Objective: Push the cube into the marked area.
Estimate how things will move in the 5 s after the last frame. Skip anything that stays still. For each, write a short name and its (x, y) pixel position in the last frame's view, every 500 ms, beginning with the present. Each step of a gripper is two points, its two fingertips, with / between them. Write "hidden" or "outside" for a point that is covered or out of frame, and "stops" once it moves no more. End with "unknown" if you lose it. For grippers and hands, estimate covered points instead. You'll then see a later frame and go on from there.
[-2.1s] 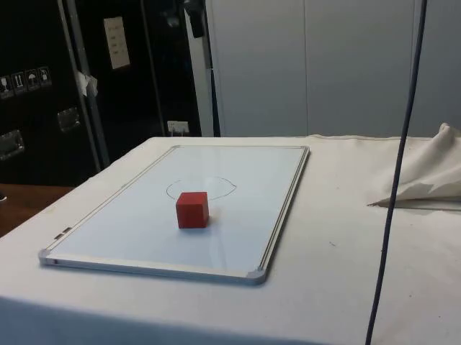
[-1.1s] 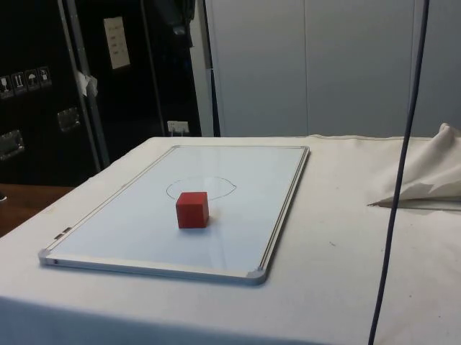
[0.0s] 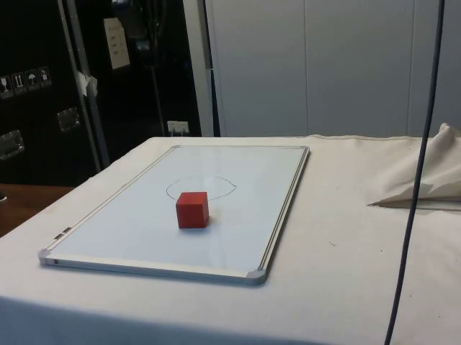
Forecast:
red cube: (192, 210) (192, 210) (192, 210) (192, 210) (192, 210) (192, 210) (192, 210) (195, 207) (200, 201) (207, 196) (204, 191)
black robot gripper: (147, 65)/(148, 64) (131, 85)/(133, 83) (127, 131)/(128, 129) (132, 171)/(133, 168) (144, 204)/(145, 202) (164, 223)/(165, 221) (178, 233)/(179, 230) (187, 229)/(189, 226) (195, 220)/(197, 218) (216, 209)/(218, 208) (211, 203)/(214, 202)

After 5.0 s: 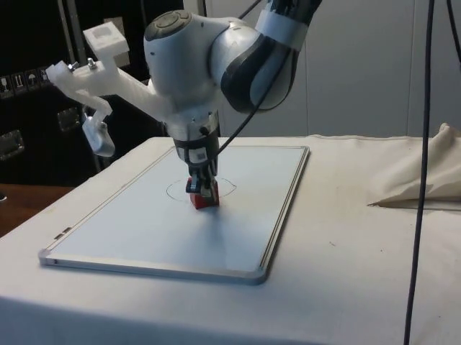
red cube: (204, 191) (201, 185) (201, 181) stops
black robot gripper: (211, 203)/(214, 202) (205, 198)/(208, 197) (202, 187)/(205, 186) (197, 178)/(200, 176) (194, 174)/(197, 173) (193, 173)/(196, 172) (192, 172)/(195, 171) (191, 175)/(194, 174) (187, 178)/(190, 177) (173, 163)/(176, 161) (159, 153)/(162, 152)

